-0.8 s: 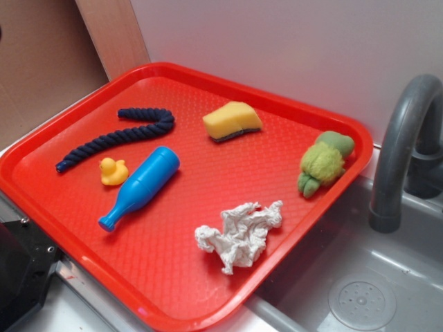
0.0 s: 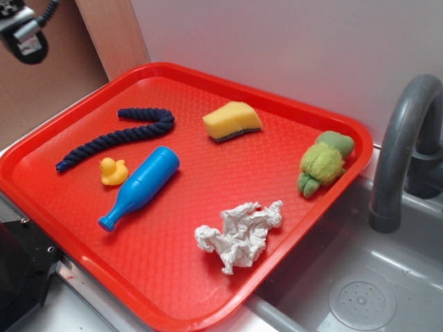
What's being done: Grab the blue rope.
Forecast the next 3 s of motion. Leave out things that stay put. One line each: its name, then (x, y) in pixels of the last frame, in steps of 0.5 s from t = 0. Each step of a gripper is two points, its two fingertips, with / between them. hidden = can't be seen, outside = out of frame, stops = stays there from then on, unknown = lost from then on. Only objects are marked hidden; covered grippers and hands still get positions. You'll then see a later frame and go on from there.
black robot gripper: (35, 61)/(15, 40) (77, 90)/(59, 68) (109, 129)/(92, 103) (126, 156)/(111, 127) (125, 157)/(113, 132) (121, 154)/(111, 134) (119, 152)/(111, 136)

